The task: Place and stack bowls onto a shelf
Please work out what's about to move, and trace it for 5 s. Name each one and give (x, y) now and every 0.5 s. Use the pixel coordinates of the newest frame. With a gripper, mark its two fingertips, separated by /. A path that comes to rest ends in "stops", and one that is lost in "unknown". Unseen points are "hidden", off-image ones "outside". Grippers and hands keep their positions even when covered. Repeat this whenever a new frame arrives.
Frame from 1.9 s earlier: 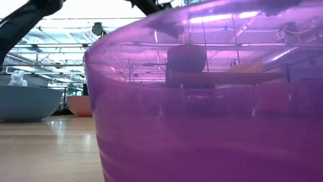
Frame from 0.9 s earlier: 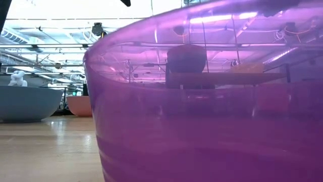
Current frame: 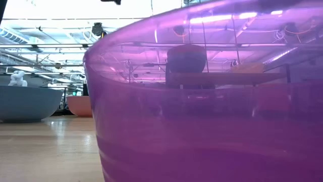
gray-blue bowl: (20, 103) (20, 103) (20, 103) (20, 103) (20, 103) (20, 103) (33, 91) (69, 60) (101, 32) (125, 22) (149, 20)
robot's left gripper: (118, 6)/(118, 2) (82, 48)/(84, 47) (50, 69)/(54, 70) (44, 78)/(49, 80) (51, 82)/(56, 84) (39, 92)/(43, 94) (38, 107)/(38, 107) (63, 69)/(63, 69) (117, 22)/(117, 21) (134, 16)/(134, 16) (160, 10)/(160, 10)
robot's right gripper: (279, 8)/(272, 14) (273, 5)/(267, 10) (272, 4)/(266, 10) (272, 5)/(266, 10) (270, 8)/(264, 13) (270, 8)/(265, 13) (269, 8)/(263, 13) (263, 12)/(259, 16) (261, 11)/(256, 15) (258, 13)/(254, 17) (257, 15)/(253, 18)

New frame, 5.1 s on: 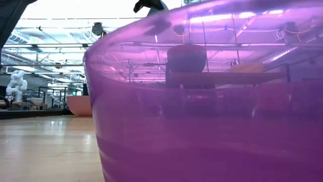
gray-blue bowl: (154, 19) (173, 38) (179, 42) (187, 47) (187, 51) stops
robot's left gripper: (163, 10)/(163, 10) (180, 24)/(180, 24) (181, 28)/(181, 27) (182, 27)/(183, 25) (157, 17)/(159, 16) (122, 23)/(124, 23) (113, 47)/(116, 47) (107, 75)/(110, 75) (106, 86)/(109, 86) (105, 94)/(108, 94) (106, 101)/(108, 101)
robot's right gripper: (257, 15)/(253, 18) (256, 16)/(252, 19) (257, 16)/(253, 19) (257, 16)/(253, 19) (256, 17)/(253, 20) (250, 14)/(247, 17) stops

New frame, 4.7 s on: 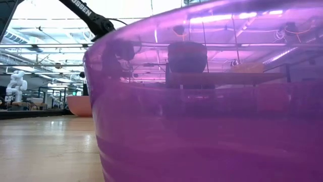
salmon pink bowl: (86, 106) (90, 103) (101, 69) (116, 30) (141, 23) (166, 29) (175, 34) (186, 36) (188, 38) stops
robot's left gripper: (104, 98)/(108, 98) (107, 101)/(107, 101) (116, 63)/(117, 63) (126, 15)/(126, 15) (148, 2)/(149, 1) (173, 12)/(173, 11) (179, 16)/(179, 16) (181, 14)/(183, 11) (165, 5)/(167, 2) (147, 0)/outside (145, 3)/(147, 0)
robot's right gripper: (250, 13)/(247, 17) (250, 13)/(247, 17) (250, 13)/(247, 17) (250, 14)/(247, 17) (249, 16)/(246, 19) (249, 16)/(246, 19) (249, 16)/(246, 19) (251, 17)/(248, 20) (211, 9)/(210, 11) (198, 22)/(199, 22) (191, 39)/(192, 39)

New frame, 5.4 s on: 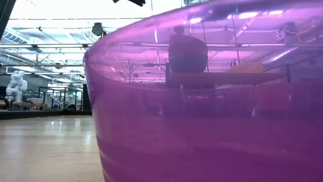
robot's left gripper: (143, 5)/(145, 3) (143, 6)/(145, 3) (142, 6)/(145, 3) (136, 10)/(138, 7) (134, 8)/(136, 6) (134, 9)/(136, 6) (132, 10)/(134, 8) (123, 32)/(125, 31) (131, 49)/(133, 48) (120, 31)/(122, 28) (111, 27)/(112, 24)
robot's right gripper: (195, 23)/(196, 24) (179, 14)/(180, 14) (166, 41)/(167, 42) (194, 1)/(193, 4) (262, 10)/(257, 15) outside outside outside outside outside outside

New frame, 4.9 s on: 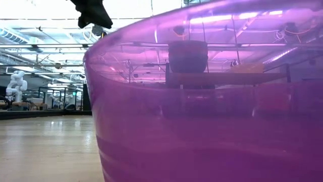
yellow-green bowl: hidden hidden hidden hidden (285, 21) (254, 29) (236, 33) (228, 36) (235, 40) (241, 43) (250, 36)
robot's right gripper: outside outside outside outside (283, 28)/(283, 28) (263, 30)/(263, 30) (242, 31)/(242, 31) (239, 36)/(239, 36) (243, 42)/(243, 42) (245, 43)/(245, 43) (258, 34)/(258, 34)

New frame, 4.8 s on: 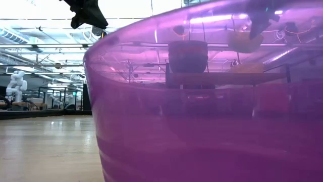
yellow-green bowl: (245, 42) (256, 27) (245, 38) (247, 48) (248, 53) (248, 57) (253, 67) (253, 67) (253, 67) (253, 68) (252, 69)
robot's right gripper: (252, 43)/(252, 43) (265, 30)/(265, 30) (256, 41)/(256, 41) (259, 48)/(259, 48) (261, 55)/(261, 55) (262, 56)/(262, 56) (260, 56)/(264, 56) (244, 47)/(247, 49) (251, 49)/(251, 49) (258, 61)/(258, 61) (256, 70)/(256, 70)

